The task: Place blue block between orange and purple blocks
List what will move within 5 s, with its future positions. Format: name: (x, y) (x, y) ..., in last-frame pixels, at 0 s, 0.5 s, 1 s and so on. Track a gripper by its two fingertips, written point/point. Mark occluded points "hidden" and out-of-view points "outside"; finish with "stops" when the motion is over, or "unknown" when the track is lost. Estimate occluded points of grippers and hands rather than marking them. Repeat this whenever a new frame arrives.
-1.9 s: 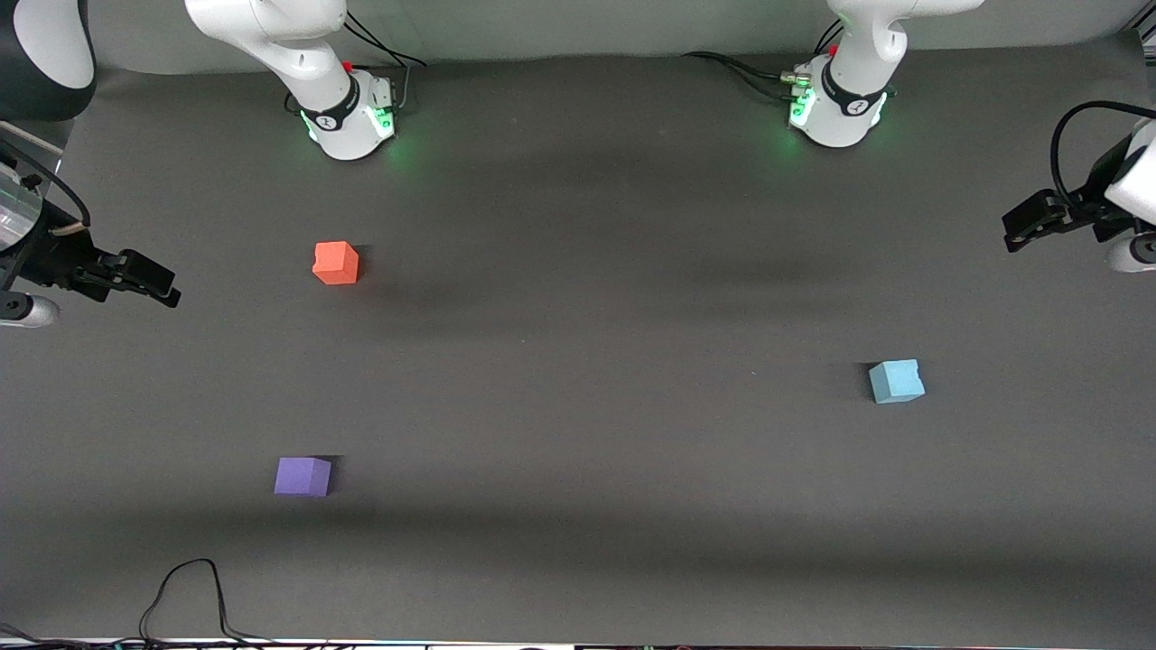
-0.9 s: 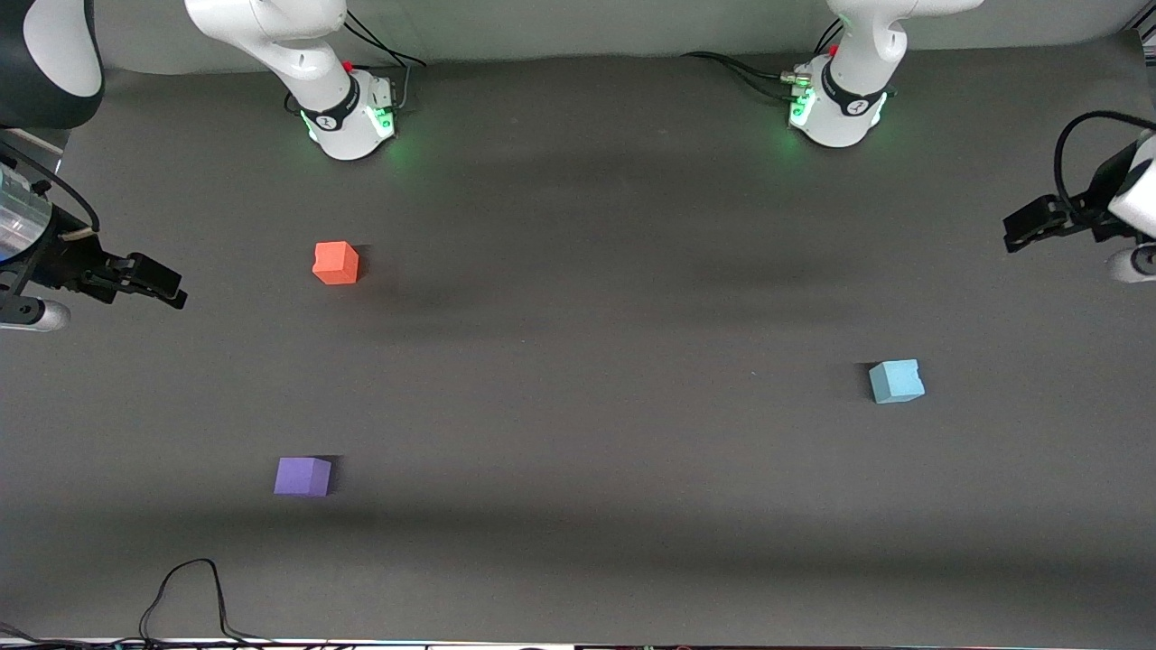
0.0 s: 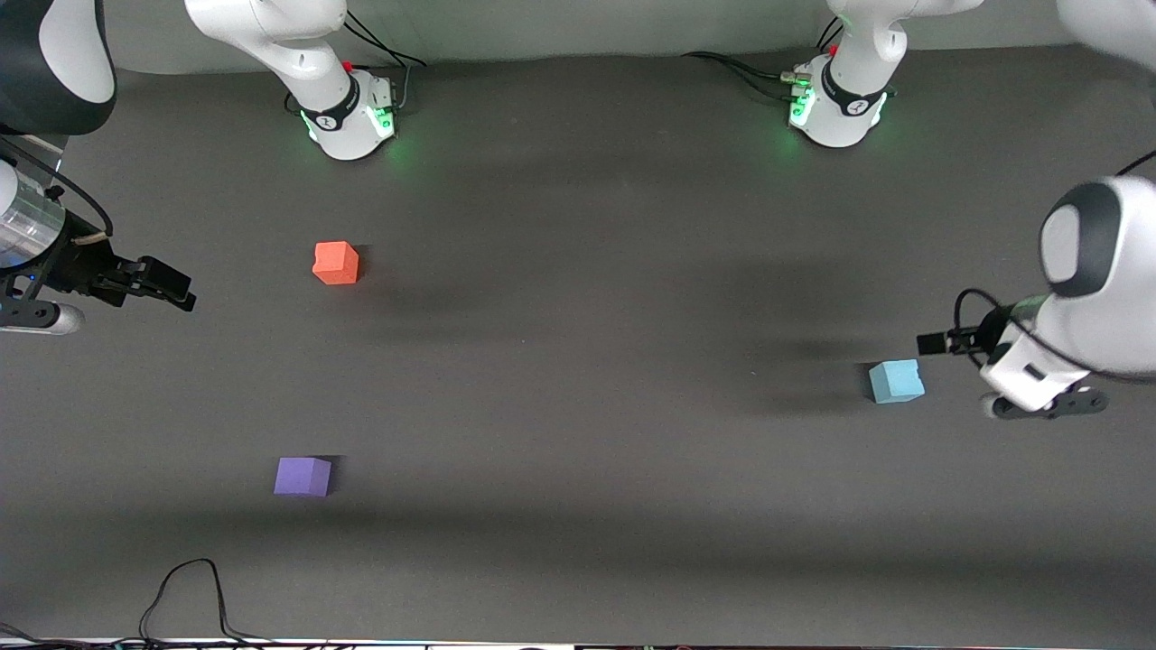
light blue block: (896, 381) (896, 381) (896, 381) (896, 381) (901, 379) (944, 340) (915, 305) (794, 301) (673, 296) hidden (546, 323)
robot's left gripper: (924, 344)/(986, 338) (896, 384)/(951, 379) (878, 397)/(929, 393) (873, 387)/(921, 385) (879, 388)/(914, 386) (921, 357)/(954, 356) (989, 269)/(1029, 266) (873, 274)/(910, 266) (661, 306)/(692, 293) (557, 330)/(584, 318) (530, 327)/(556, 317)
robot's right gripper: (126, 300)/(190, 305) (130, 303)/(194, 307) (165, 292)/(230, 296) (139, 297)/(203, 300) (127, 306)/(191, 310) (134, 307)/(197, 311) (134, 290)/(197, 293) (130, 267)/(195, 267) (141, 280)/(205, 279) (150, 282)/(213, 281) (151, 282)/(214, 281)

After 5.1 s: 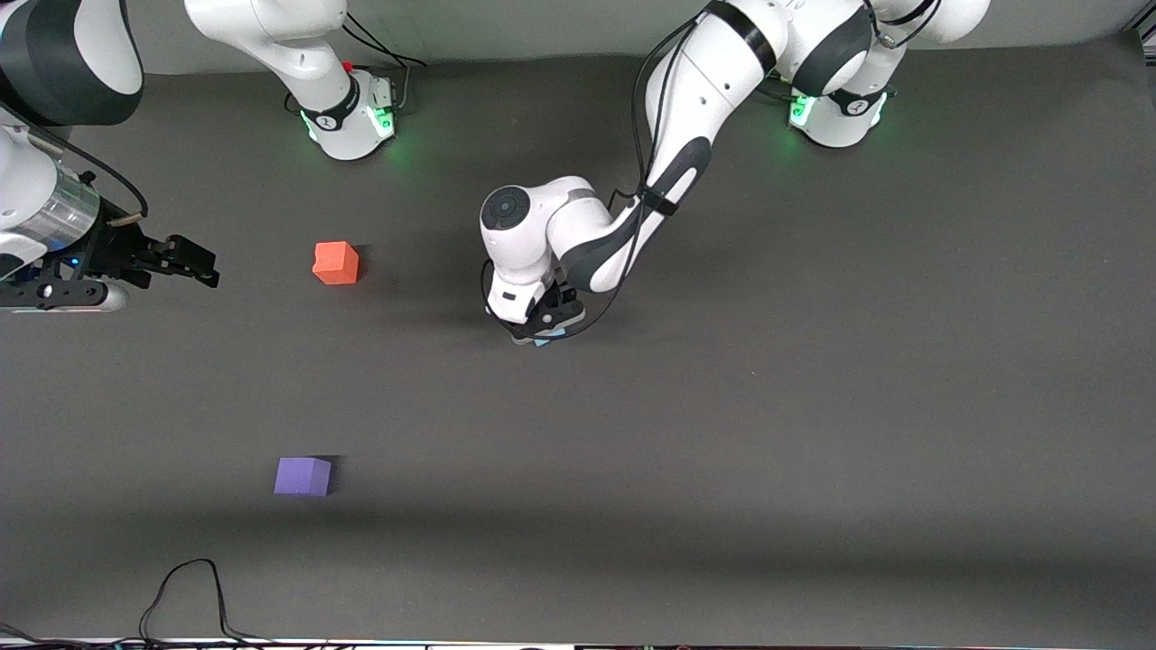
robot's left gripper: (530, 331)/(556, 319) (539, 344)/(583, 323) (682, 393)/(739, 368) (888, 341)/(952, 324) (996, 275)/(1065, 265) (1003, 250)/(1076, 242) (977, 250)/(1050, 246) (977, 251)/(1050, 246) (977, 248)/(1049, 243) (975, 250)/(1047, 245) (969, 253)/(1040, 248)
robot's right gripper: (151, 282)/(214, 281) (150, 285)/(212, 284) (225, 284)/(290, 272) (376, 320)/(433, 294) (474, 339)/(525, 318) (499, 346)/(546, 328) (513, 341)/(558, 326) (523, 334)/(567, 319) (526, 328)/(571, 314) (526, 326)/(568, 313) (536, 327)/(562, 318)

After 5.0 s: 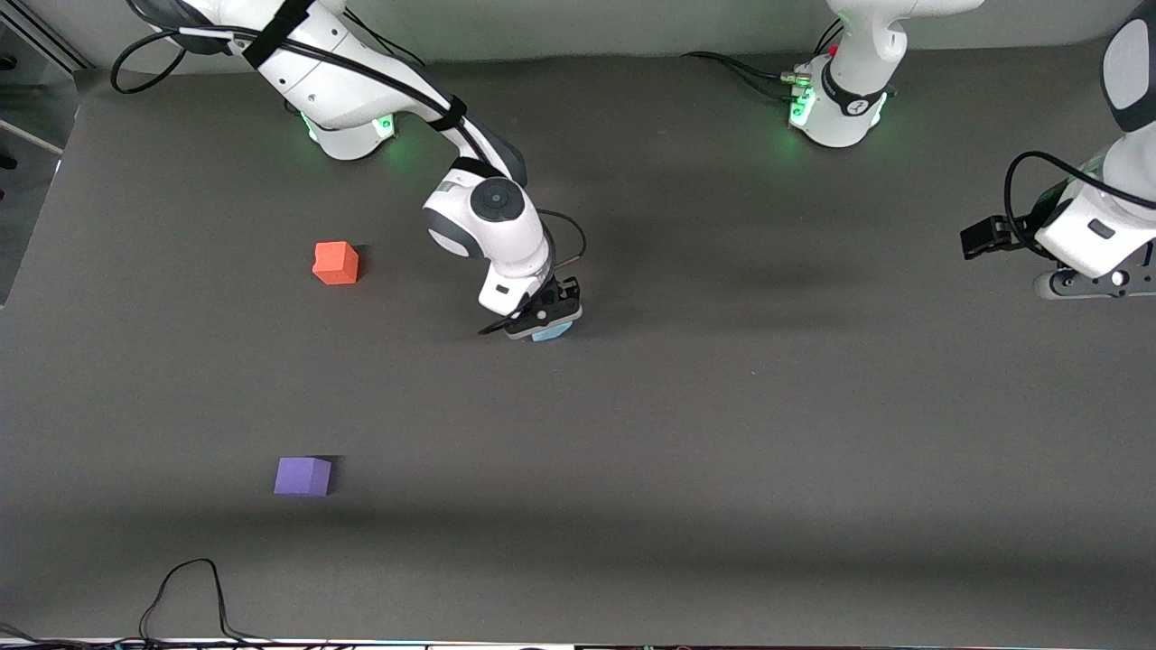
light blue block: (547, 318) (545, 320) (525, 321) (508, 321) (510, 321) (511, 321) (472, 335) (357, 367) (330, 371) stops
robot's left gripper: (969, 252)/(1041, 248) (968, 254)/(1040, 249) (980, 247)/(1052, 241) (975, 230)/(1049, 223) (975, 231)/(1049, 224) (1014, 252)/(1095, 244) (1057, 255)/(1150, 245) (1058, 261)/(1153, 250) (1037, 276)/(1123, 267) (1015, 275)/(1096, 268) (1014, 265)/(1095, 258)
robot's right gripper: (535, 327)/(562, 318) (533, 328)/(558, 321) (468, 352)/(469, 352) (436, 355)/(454, 353) (475, 334)/(521, 327) (488, 323)/(531, 315) (475, 332)/(502, 329) (323, 367)/(350, 367) (316, 370)/(343, 369) (272, 366)/(321, 367) (154, 281)/(214, 284)

